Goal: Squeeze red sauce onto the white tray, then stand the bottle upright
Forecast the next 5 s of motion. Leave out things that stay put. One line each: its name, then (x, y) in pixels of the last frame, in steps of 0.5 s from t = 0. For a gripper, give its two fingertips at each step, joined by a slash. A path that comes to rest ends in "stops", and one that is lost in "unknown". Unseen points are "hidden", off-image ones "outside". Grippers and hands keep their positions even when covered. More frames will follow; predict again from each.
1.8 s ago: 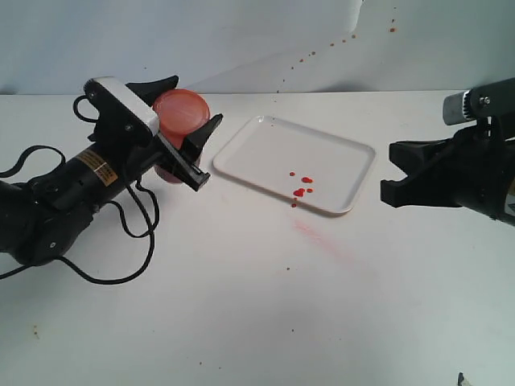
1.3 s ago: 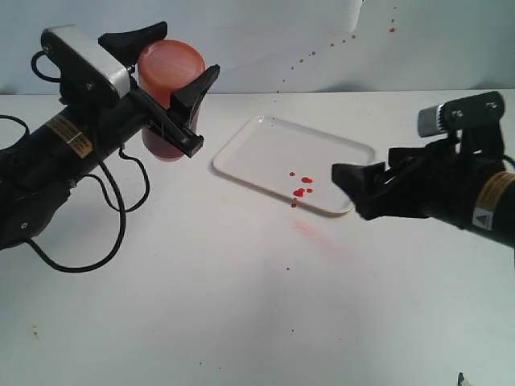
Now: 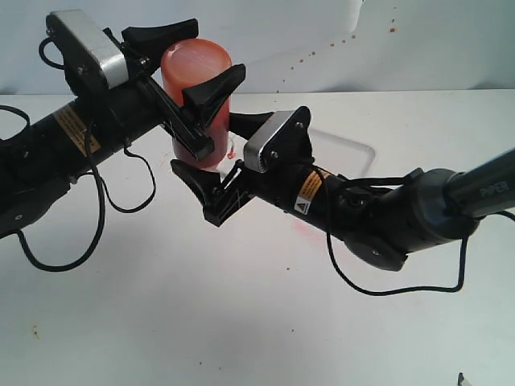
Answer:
red sauce squeeze bottle: (199, 105) (204, 100) (209, 94) (245, 64) (259, 85) (251, 91) (243, 93) (243, 82) (241, 75) (220, 78) (215, 83)
robot's left gripper: (202, 27)/(245, 68) (204, 29)/(246, 68) (204, 28)/(246, 66) (203, 29)/(246, 70) (212, 56)/(213, 57) (184, 83)/(198, 95) (145, 63)/(207, 104) (156, 59)/(216, 109) (173, 67)/(231, 114) (177, 92)/(230, 134) (174, 86)/(226, 131)
robot's right gripper: (174, 165)/(221, 121) (180, 154)/(228, 116) (184, 128)/(222, 95) (251, 77)/(268, 28) (277, 70)/(261, 33) (259, 70)/(238, 36) (255, 73)/(232, 38) (277, 52)/(256, 15) (251, 58)/(225, 25) (237, 58)/(210, 24) (228, 60)/(198, 30)

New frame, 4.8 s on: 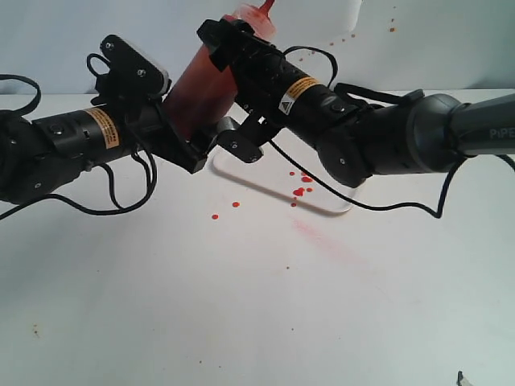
red sauce squeeze bottle: (215, 78) (216, 90) (209, 111) (209, 114) (202, 111) (189, 106) (188, 137) (186, 179) (201, 221) (204, 232) (203, 225)
robot's left gripper: (173, 86)/(226, 130) (182, 84)/(232, 134) (187, 93)/(239, 135) (200, 112)/(234, 137) (204, 117)/(238, 136) (189, 112)/(223, 128) (190, 139)/(222, 155) (193, 173)/(223, 195) (211, 213)/(234, 248) (213, 222)/(235, 258) (208, 210)/(232, 243)
robot's right gripper: (229, 59)/(199, 28) (228, 76)/(196, 49) (220, 89)/(184, 68) (222, 93)/(187, 73) (224, 92)/(188, 64) (222, 40)/outside outside (298, 62)/(357, 49) (269, 126)/(318, 100) (273, 147)/(305, 128) (281, 128)/(281, 128)

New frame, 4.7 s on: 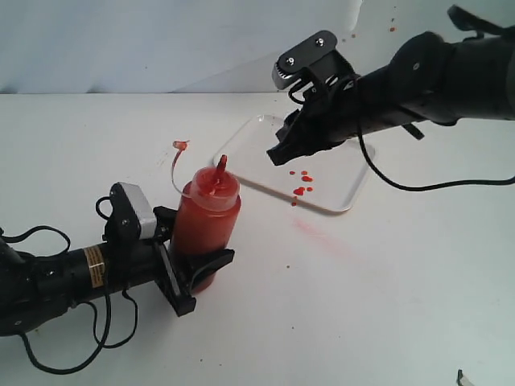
red sauce squeeze bottle: (204, 230) (203, 221) (208, 231) (204, 233) (203, 232) (201, 231) (197, 229) (178, 221) stops
robot's left gripper: (209, 217)/(233, 252) (208, 210)/(232, 243) (216, 219)/(238, 255) (217, 220)/(238, 257) (214, 217)/(240, 261) (214, 214)/(240, 259) (207, 206)/(242, 258) (148, 182)/(191, 231) (130, 169)/(177, 227) outside/(81, 92) outside
robot's right gripper: (281, 138)/(295, 127) (286, 162)/(286, 162) (253, 190)/(253, 190) (222, 182)/(222, 182) (216, 180)/(216, 180) (217, 179)/(217, 179) (222, 170)/(222, 170) (256, 120)/(256, 120) (394, 49)/(394, 49) (487, 77)/(487, 77) (451, 54)/(451, 54)

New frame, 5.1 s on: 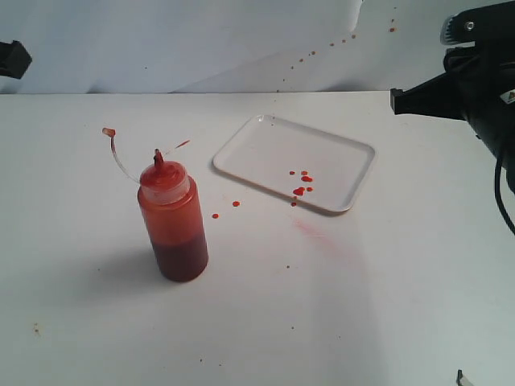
red sauce squeeze bottle: (174, 220) (174, 220) (174, 220) (168, 224) (163, 227) (161, 229) stops
robot's right gripper: (451, 54)/(451, 54) (451, 54)/(451, 54) (450, 54)/(450, 54) (450, 54)/(450, 54) (449, 54)/(449, 54) (449, 54)/(449, 54) (449, 54)/(449, 54) (456, 43)/(456, 43) outside stops

